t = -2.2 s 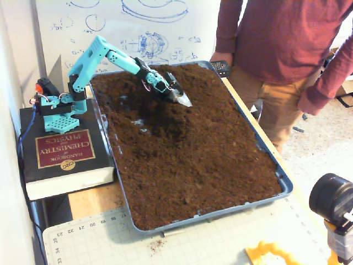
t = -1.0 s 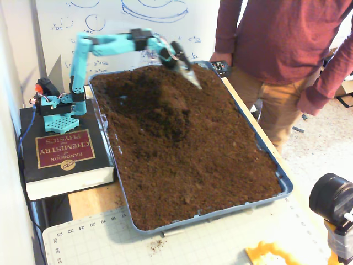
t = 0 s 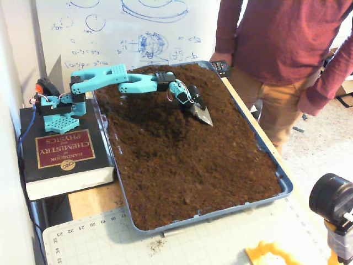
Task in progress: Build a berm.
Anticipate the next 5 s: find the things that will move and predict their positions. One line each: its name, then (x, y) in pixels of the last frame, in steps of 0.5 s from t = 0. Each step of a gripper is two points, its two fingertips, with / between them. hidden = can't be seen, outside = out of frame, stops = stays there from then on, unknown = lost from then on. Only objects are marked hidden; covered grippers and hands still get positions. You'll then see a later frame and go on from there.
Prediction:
metal scraper blade: (202, 113) (194, 112) (185, 111) (182, 105) (187, 88) (193, 79) (193, 85) (192, 86) (185, 90) (177, 94) (172, 93)
robot gripper: (201, 111)/(205, 108) (194, 110)/(198, 107) (185, 108)/(189, 106) (180, 101)/(185, 99) (184, 84)/(188, 82) (191, 77)/(194, 74) (191, 83)/(194, 80) (189, 84)/(192, 81) (183, 88)/(186, 85) (175, 90)/(178, 88) (170, 90)/(174, 87)

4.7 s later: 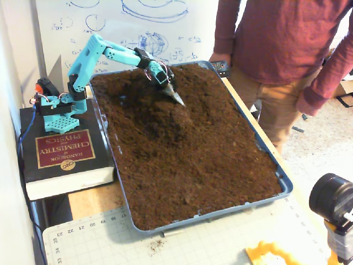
metal scraper blade: (173, 94) (170, 93) (176, 87) (182, 81) (180, 82) (174, 84) (171, 85) (180, 81) (193, 87) (200, 105) (196, 107)
robot gripper: (172, 91)/(175, 88) (169, 89)/(173, 87) (175, 84)/(179, 81) (181, 79)/(185, 76) (179, 79)/(183, 76) (173, 81)/(177, 79) (171, 82)/(175, 79) (179, 77)/(183, 74) (192, 85)/(195, 82) (197, 103)/(201, 100) (191, 103)/(195, 100)

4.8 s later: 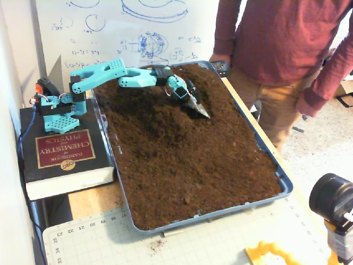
metal scraper blade: (198, 107) (192, 107) (186, 106) (192, 108) (215, 111) (220, 123) (217, 130) (212, 131) (208, 132) (202, 132) (195, 131)
robot gripper: (193, 103)/(197, 100) (189, 103)/(193, 100) (184, 103)/(188, 100) (192, 105)/(196, 103) (217, 111)/(220, 109) (222, 125)/(225, 123) (219, 131)/(222, 129) (213, 131)/(217, 129) (208, 131)/(212, 129) (202, 131)/(206, 129) (196, 130)/(200, 128)

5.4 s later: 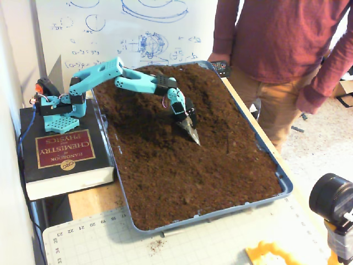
metal scraper blade: (190, 130) (186, 129) (184, 123) (197, 104) (195, 110) (193, 113) (187, 112) (179, 108) (180, 99) (184, 90) (185, 92)
robot gripper: (191, 129)/(196, 128) (186, 128)/(191, 125) (184, 120)/(188, 118) (196, 102)/(200, 99) (195, 108)/(199, 105) (193, 111)/(198, 108) (187, 110)/(191, 108) (179, 106)/(183, 104) (179, 97)/(184, 95) (183, 87)/(187, 84) (182, 89)/(185, 86)

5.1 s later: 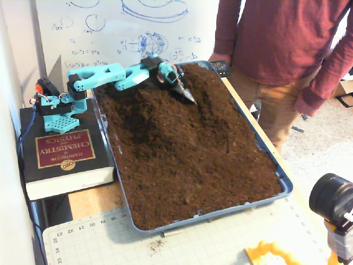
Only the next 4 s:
metal scraper blade: (185, 93) (181, 93) (177, 92) (170, 91) (151, 87) (130, 83) (113, 82) (115, 95) (118, 107)
robot gripper: (181, 89)/(185, 86) (178, 89)/(182, 86) (175, 89)/(179, 86) (169, 87)/(174, 85) (151, 84)/(156, 82) (130, 80)/(134, 78) (113, 79)/(118, 77) (115, 91)/(120, 89) (118, 104)/(123, 102)

